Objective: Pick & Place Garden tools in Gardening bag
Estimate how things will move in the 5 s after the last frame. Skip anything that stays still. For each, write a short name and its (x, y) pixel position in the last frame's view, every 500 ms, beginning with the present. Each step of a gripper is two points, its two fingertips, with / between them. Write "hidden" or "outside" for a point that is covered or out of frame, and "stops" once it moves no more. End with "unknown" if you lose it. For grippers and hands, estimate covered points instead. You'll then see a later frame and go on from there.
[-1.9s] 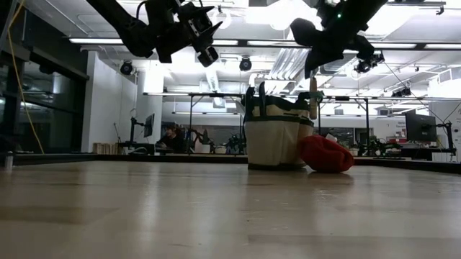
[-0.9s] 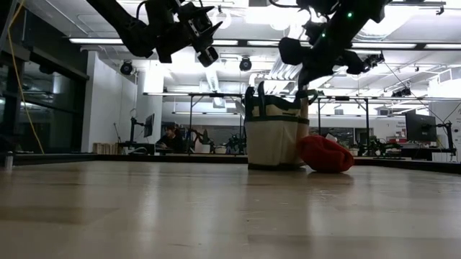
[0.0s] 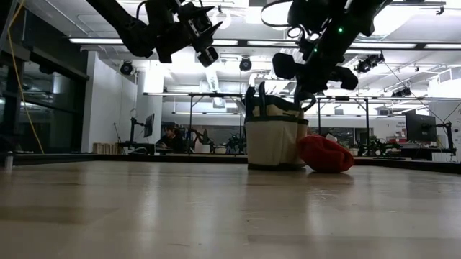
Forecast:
wooden-handled garden trowel: (300, 112) (298, 114) (297, 116) (309, 108) (312, 98) (318, 82) (335, 62) (339, 79) (315, 83) (309, 92) (313, 102)
red cloth cap: (326, 154) (326, 154) (326, 154) (331, 154) (334, 153) stops
robot's right gripper: (297, 99)/(297, 99) (299, 103)/(299, 103) (300, 104)/(300, 104) (308, 96)/(308, 96) (309, 94)/(309, 94) (314, 70)/(314, 70) (331, 44)/(331, 44) (335, 65)/(335, 65) (312, 65)/(312, 65) (307, 74)/(307, 74) (311, 88)/(311, 88)

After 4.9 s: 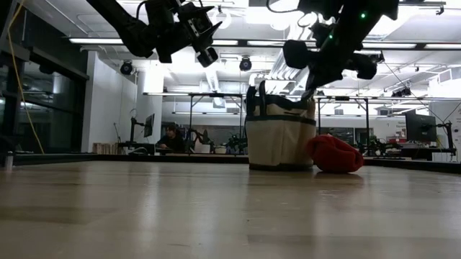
wooden-handled garden trowel: (312, 101) (318, 103) (318, 106) (321, 110) (323, 108) (326, 105) (329, 107) (328, 108) (323, 107) (321, 118) (321, 119)
red cloth cap: (334, 153) (341, 154) (341, 154) (342, 154) (344, 154) (344, 154) (346, 154) stops
beige and green gardening bag: (280, 132) (289, 132) (288, 132) (289, 132) (290, 132) stops
robot's right gripper: (309, 87)/(309, 87) (314, 87)/(314, 87) (315, 93)/(315, 93) (322, 99)/(322, 99) (324, 97)/(324, 97) (328, 91)/(328, 91) (329, 93)/(329, 93) (330, 96)/(330, 96) (323, 94)/(323, 94) (321, 105)/(321, 105) (320, 108)/(322, 108)

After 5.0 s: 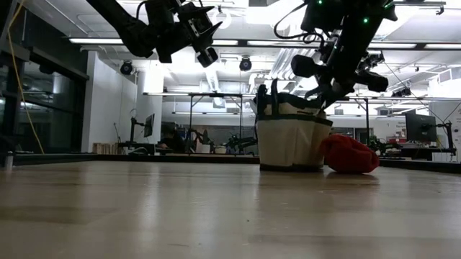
red cloth cap: (349, 154) (349, 154) (349, 154) (349, 154) (349, 154) (349, 154) (348, 154) (346, 153) (348, 134) (351, 116) (342, 85)
robot's left gripper: (220, 22)/(213, 8) (220, 22)/(213, 8) (217, 26)/(211, 13) (211, 19)/(204, 6) (205, 2)/outside outside (187, 0)/outside outside outside outside outside
robot's right gripper: (320, 108)/(322, 108) (315, 102)/(328, 106) (320, 88)/(333, 93) (339, 85)/(353, 91) (358, 102)/(373, 106) (364, 129)/(380, 135) (359, 144)/(374, 150) (353, 154)/(367, 161) (361, 164)/(362, 164) (367, 149)/(368, 149) (363, 96)/(363, 96)

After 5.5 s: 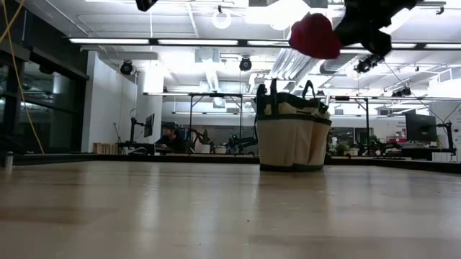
red cloth cap: (315, 37) (300, 56) (290, 75) (290, 88) (293, 92) (296, 95) (296, 98) (297, 101) stops
robot's right gripper: (326, 48)/(326, 48) (308, 49)/(308, 49) (297, 68)/(296, 68) (293, 78)/(292, 78) (293, 78)/(293, 78) (294, 83)/(293, 82) (293, 92)/(291, 91) (294, 92)/(289, 88) (301, 86)/(294, 78) (299, 66)/(302, 65) (296, 59)/(296, 59)

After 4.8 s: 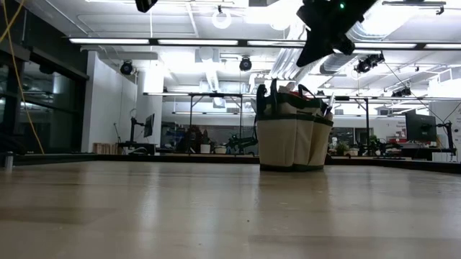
wooden-handled garden trowel: (324, 124) (324, 124) (324, 124) (324, 124) (324, 124) (324, 124) (324, 124) (324, 124) (324, 124) (327, 124) (336, 119)
robot's right gripper: (298, 66)/(299, 66) (297, 70)/(297, 70) (307, 99)/(307, 99) (286, 87)/(286, 87) (302, 105)/(302, 105) (300, 92)/(300, 92) (318, 81)/(318, 81) (318, 91)/(318, 91) (291, 109)/(291, 109) (299, 125)/(299, 125) (320, 125)/(320, 125)

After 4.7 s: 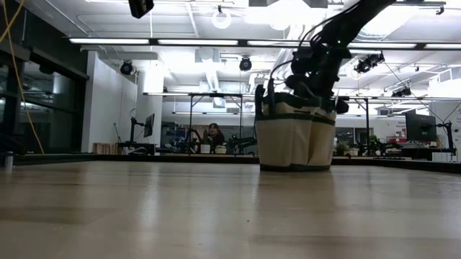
wooden-handled garden trowel: (328, 124) (334, 116) (314, 112) (303, 110) (303, 110) (301, 108) (287, 100) (279, 97) (270, 94) (264, 92) (264, 92)
beige and green gardening bag: (295, 132) (293, 130) (268, 127) (258, 125) (258, 125) (257, 125) (254, 123) (251, 122) (249, 121) stops
robot's left gripper: outside outside outside outside outside outside outside outside outside outside (98, 16)/outside
robot's right gripper: (306, 126)/(306, 126) (317, 121)/(317, 121) (295, 112)/(295, 112) (292, 114)/(292, 114) (297, 115)/(297, 115) (316, 110)/(316, 110) (301, 97)/(301, 97) (287, 80)/(287, 80) (289, 52)/(289, 52) (311, 24)/(311, 24) (323, 30)/(323, 30)

